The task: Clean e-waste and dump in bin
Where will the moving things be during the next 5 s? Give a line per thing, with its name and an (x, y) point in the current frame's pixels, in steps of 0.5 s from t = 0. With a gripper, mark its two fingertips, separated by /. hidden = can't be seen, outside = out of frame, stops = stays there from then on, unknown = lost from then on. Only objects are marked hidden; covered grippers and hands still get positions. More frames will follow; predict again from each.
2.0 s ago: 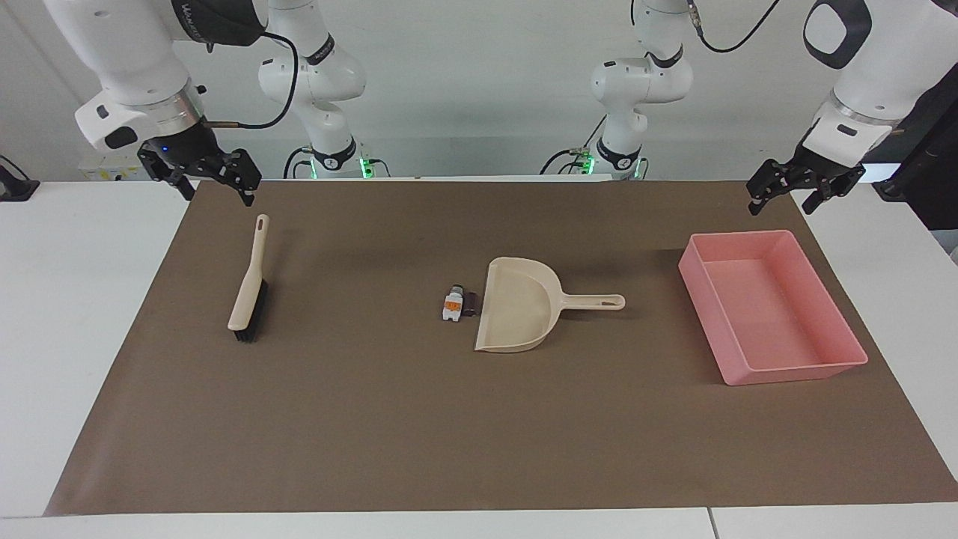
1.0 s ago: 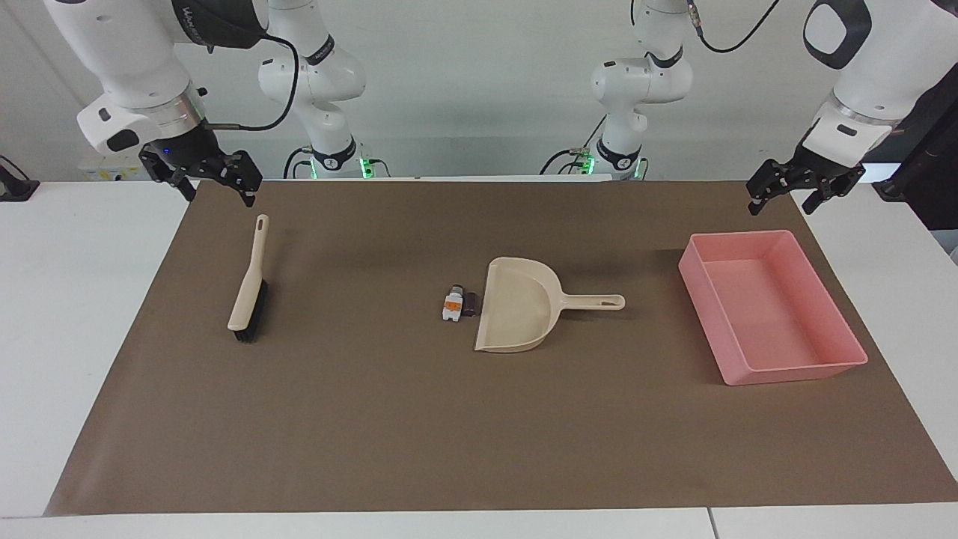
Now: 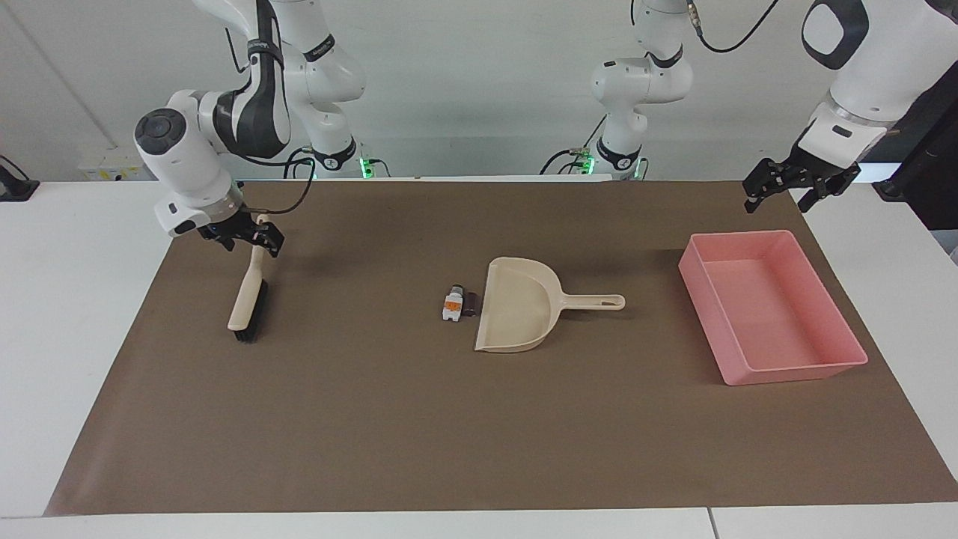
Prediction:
beige hand brush: (250, 284) (250, 284) (250, 284) (249, 285) (268, 283) (321, 275) (373, 268) (393, 268) (399, 268) (421, 270) (463, 270)
grey electronic part with orange and green markings: (454, 304) (454, 304) (454, 304) (454, 304) (454, 304) (454, 304) (454, 304) (454, 304) (454, 304) (456, 303) (478, 299)
dark cylindrical capacitor: (470, 304) (470, 304) (470, 304) (470, 304) (470, 304) (470, 304) (470, 304) (470, 304) (470, 304) (472, 304) (492, 306)
robot's left gripper: (753, 208)/(802, 207) (712, 229)/(765, 241) (674, 259)/(716, 287) (637, 282)/(654, 318) (606, 280)/(614, 315) (586, 284)/(590, 317) (573, 283)/(574, 313) (573, 286)/(574, 311) (574, 294)/(574, 305) (579, 289)/(580, 301) (574, 285)/(576, 296)
robot's right gripper: (233, 248)/(274, 255) (237, 249)/(275, 254) (246, 249)/(275, 252) (258, 251)/(268, 252) (265, 246)/(276, 246) (334, 234)/(346, 235) (380, 228)/(391, 230) (394, 228)/(405, 230) (396, 229)/(406, 231) (419, 234)/(429, 236) (458, 231)/(468, 231)

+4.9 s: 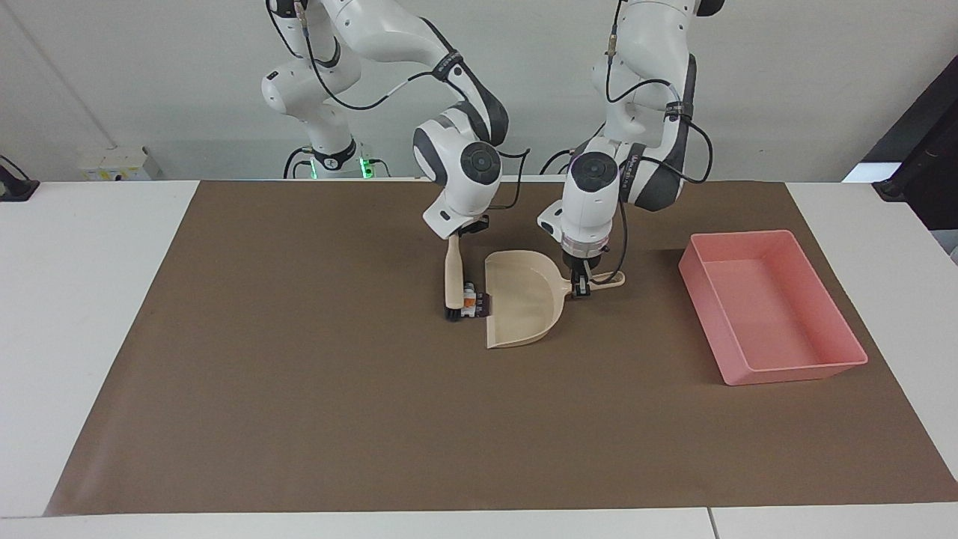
beige hand brush: (454, 271) (503, 263) (506, 250) (412, 259) (298, 285) (246, 287) stops
beige dustpan: (531, 296) (531, 298) (533, 299) (538, 299) (552, 303) (615, 311) (715, 314) (806, 305) (837, 301) (844, 298) (855, 276)
grey electronic part with orange and green markings: (469, 301) (518, 293) (536, 292) (543, 293) (559, 297) (623, 303) (722, 306) (813, 294) (846, 288) (801, 311) (757, 336)
dark cylindrical capacitor: (484, 304) (529, 314) (546, 319) (552, 321) (569, 328) (638, 336) (741, 338) (837, 323) (862, 316) (769, 323) hidden
robot's left gripper: (574, 285)/(576, 297) (574, 285)/(576, 297) (574, 287)/(576, 299) (582, 291)/(584, 304) (599, 300)/(602, 312) (661, 296)/(667, 310) (760, 299)/(770, 313) (861, 274)/(874, 287) (901, 265)/(911, 279) (909, 259)/(920, 273) (922, 229)/(932, 242)
robot's right gripper: (448, 234)/(458, 234) (511, 224)/(521, 223) (506, 219)/(516, 218) (419, 215)/(431, 216) (304, 240)/(316, 241) (245, 250)/(257, 250) (241, 250)/(252, 250) (239, 252)/(254, 251) (203, 261)/(247, 260) (158, 244)/(213, 249) (154, 190)/(207, 199)

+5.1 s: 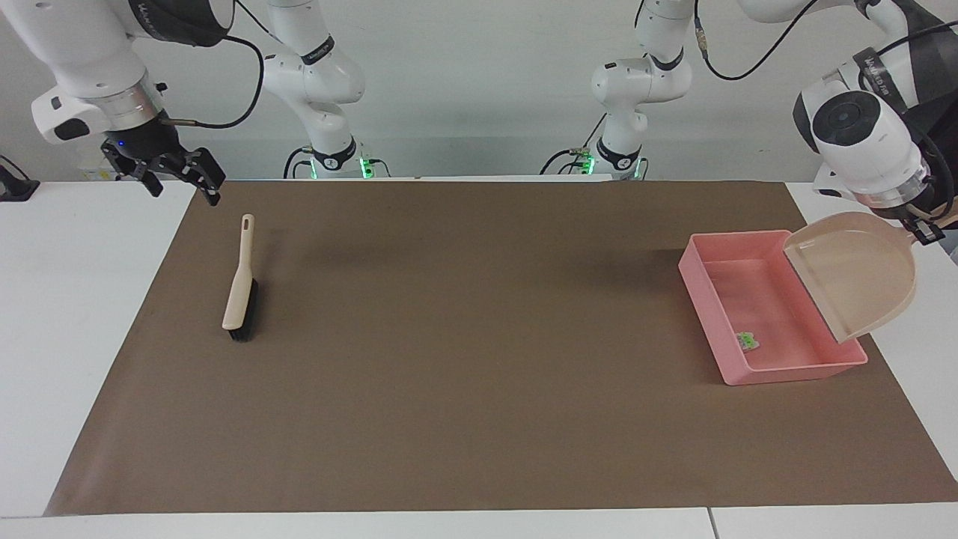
beige dustpan: (858, 271) (865, 267) (827, 275) (753, 293) (649, 300) (597, 302) (584, 302) stops
robot's left gripper: (922, 223)/(933, 236) (922, 210)/(935, 223) (894, 224)/(906, 237) (816, 263)/(824, 277) (699, 284)/(701, 297) (640, 289)/(642, 301) (629, 293)/(630, 305) (625, 288)/(626, 306) (655, 272)/(664, 308) (705, 260)/(728, 295) (730, 246)/(763, 277)
robot's right gripper: (160, 193)/(214, 201) (166, 194)/(219, 202) (170, 193)/(223, 200) (186, 193)/(240, 201) (189, 193)/(243, 201) (188, 193)/(241, 201) (188, 193)/(241, 201) (188, 193)/(241, 201) (188, 196)/(241, 203) (197, 198)/(250, 203) (197, 198)/(249, 203)

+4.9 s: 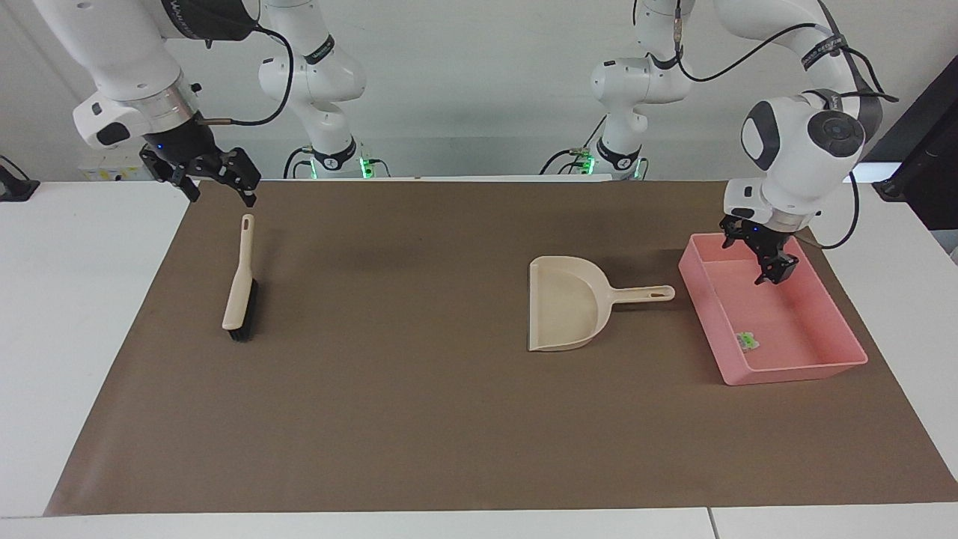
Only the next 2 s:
robot's left gripper: (729, 247)/(760, 280) (723, 237)/(771, 254) (735, 224)/(787, 229) (748, 201)/(798, 198) (745, 201)/(795, 197)

